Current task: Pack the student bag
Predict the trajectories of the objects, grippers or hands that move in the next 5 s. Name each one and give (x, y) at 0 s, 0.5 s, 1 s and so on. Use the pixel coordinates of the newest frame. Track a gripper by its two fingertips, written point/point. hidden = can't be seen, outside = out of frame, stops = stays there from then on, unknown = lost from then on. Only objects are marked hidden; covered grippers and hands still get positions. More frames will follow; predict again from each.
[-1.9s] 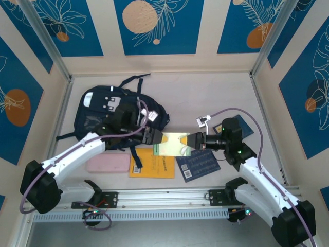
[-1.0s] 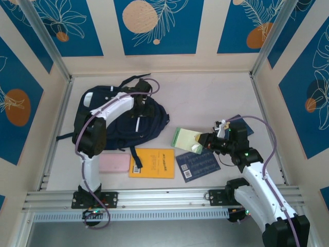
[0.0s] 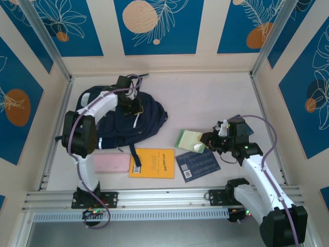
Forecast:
navy backpack: (120, 117) (124, 116) (133, 113) (141, 113) (149, 112) (150, 111) (148, 110) (142, 110) (137, 112) stops
light green notepad: (191, 141) (192, 136) (187, 132) (173, 123) (164, 117) (155, 114) hidden hidden hidden hidden hidden
robot's left gripper: (141, 112)/(141, 112) (140, 106)/(140, 106) (135, 99)/(135, 99) (142, 96)/(142, 96) (147, 94)/(147, 94) (149, 92)/(149, 92) (147, 90)/(147, 90) (142, 88)/(142, 88) (137, 94)/(145, 91) (144, 121)/(153, 123) (139, 129)/(149, 133)
robot's right gripper: (199, 139)/(200, 140) (200, 132)/(202, 133) (196, 129)/(198, 130) (181, 120)/(182, 121) (172, 113)/(173, 114) (152, 112)/(154, 114) (141, 109)/(151, 113) (171, 115)/(182, 118) (185, 132)/(194, 134) (199, 137)/(210, 143) (229, 127)/(236, 140)

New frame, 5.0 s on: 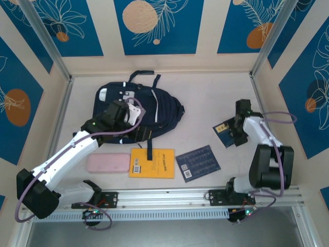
blue book with yellow title label: (233, 131) (233, 132) (229, 132) (218, 131) (210, 129) (201, 128) (196, 123) (199, 117) (190, 122) (181, 133) (177, 137)
robot's left gripper: (139, 129)/(149, 133) (140, 130)/(149, 134) (141, 129)/(150, 134) (160, 126)/(169, 128) (179, 118)/(189, 119) (182, 133)/(191, 135) (184, 135)/(187, 136) (180, 133)/(188, 135) (164, 122)/(176, 124) (162, 128)/(169, 134) (170, 135)/(170, 136)
robot's right gripper: (229, 128)/(236, 141) (226, 119)/(233, 127) (225, 124)/(225, 124) (206, 120)/(206, 120) (198, 112)/(206, 119) (204, 123)/(211, 131) (196, 122)/(201, 127) (198, 124)/(199, 126) (191, 123)/(192, 124) (180, 139)/(180, 138) (178, 144)/(177, 142)

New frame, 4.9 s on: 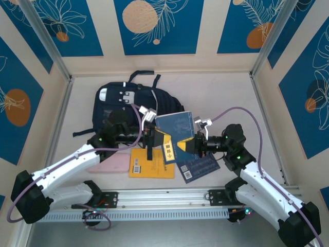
navy backpack: (136, 112) (136, 112) (136, 112) (136, 112) (136, 112) (136, 112) (136, 112) (136, 112) (135, 112) (136, 109) (139, 102)
blue book with yellow title label: (177, 137) (177, 135) (172, 122) (177, 121) (183, 119) (193, 121) (206, 124) (209, 126) (208, 127) (207, 127) (203, 126)
robot's left gripper: (169, 135)/(170, 137) (172, 134)/(172, 134) (165, 123)/(165, 123) (161, 117)/(161, 117) (161, 120)/(163, 120) (141, 103)/(158, 101) (150, 98)/(167, 99) (149, 106)/(165, 106) (155, 110)/(163, 110) (156, 101)/(156, 101) (138, 80)/(138, 80)
robot's right gripper: (178, 143)/(178, 142) (180, 140)/(181, 134) (184, 127)/(186, 126) (181, 126)/(181, 126) (184, 127)/(184, 127) (197, 132)/(198, 133) (209, 132)/(211, 133) (210, 133)/(211, 133) (209, 134)/(210, 134) (210, 133)/(211, 134) (206, 133)/(207, 134)

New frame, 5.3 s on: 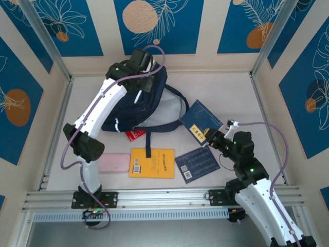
navy backpack: (143, 100) (147, 102) (150, 103) (149, 101) (141, 95) (136, 94) stops
blue book with yellow title label: (201, 123) (185, 110) (175, 103) hidden hidden hidden hidden hidden hidden hidden hidden
flat red packet: (141, 131) (141, 130) (140, 129) (140, 129) (140, 129) (140, 129) (140, 129) (140, 129) (152, 129) (160, 131) (167, 134)
robot's left gripper: (146, 82)/(146, 82) (152, 85)/(152, 85) (152, 86)/(152, 86) (149, 83)/(149, 83) (137, 74)/(137, 74) (138, 69)/(145, 68) (128, 92)/(139, 88) (124, 125)/(135, 119) (137, 130)/(147, 125) (153, 135)/(163, 134) (155, 136)/(164, 136)
robot's right gripper: (206, 130)/(207, 130) (190, 118)/(191, 118) (169, 100)/(169, 101) (145, 97)/(148, 101) (156, 88)/(163, 94) (170, 106)/(179, 109) (174, 119)/(183, 121) (174, 127)/(183, 129) (176, 127)/(185, 128) (185, 125)/(192, 128) (178, 120)/(185, 124)

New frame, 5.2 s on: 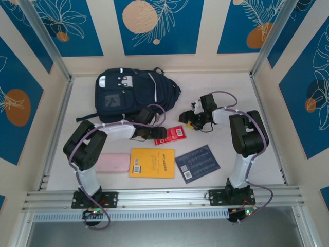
flat red packet: (169, 135) (170, 136) (169, 136) (172, 132) (172, 130) (170, 131) (171, 132) (171, 133) (177, 134) (184, 134) (190, 134)
robot's left gripper: (156, 136)/(165, 136) (157, 137)/(166, 136) (157, 137)/(166, 136) (144, 135)/(155, 131) (148, 136)/(156, 128) (158, 127)/(158, 125) (159, 125)/(159, 125) (158, 126)/(158, 126) (158, 133)/(160, 129) (138, 112)/(150, 106) (145, 93)/(159, 91)
robot's right gripper: (179, 121)/(186, 125) (175, 125)/(182, 129) (175, 129)/(175, 130) (181, 124)/(181, 124) (184, 123)/(184, 124) (181, 127)/(181, 127) (181, 126)/(182, 130) (180, 133)/(181, 135) (181, 135)/(181, 136) (193, 135)/(193, 135) (197, 135)/(197, 135)

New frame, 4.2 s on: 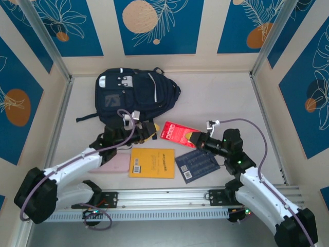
navy backpack: (136, 96) (136, 96) (136, 96) (135, 98) (134, 101) (133, 103) (133, 104) (133, 104) (139, 102) (143, 101) (145, 101)
flat red packet: (180, 135) (186, 134) (192, 133) (196, 133) (196, 132) (197, 132) (197, 131) (198, 131) (190, 125) (172, 116) (150, 104)
robot's left gripper: (154, 132)/(158, 127) (138, 100)/(153, 95) (151, 91)/(162, 90) (148, 108)/(158, 106) (138, 112)/(151, 111) (147, 105)/(162, 108) (153, 108)/(156, 109) (155, 106)/(155, 106) (146, 88)/(146, 88) (147, 85)/(147, 85) (147, 84)/(147, 84)
robot's right gripper: (186, 135)/(187, 136) (194, 136)/(195, 136) (198, 134)/(199, 135) (200, 133)/(200, 134) (200, 132)/(200, 133) (202, 132)/(202, 133) (202, 133)/(203, 134) (203, 131)/(203, 132) (198, 130)/(199, 131) (179, 111)/(180, 112) (145, 101)/(147, 102)

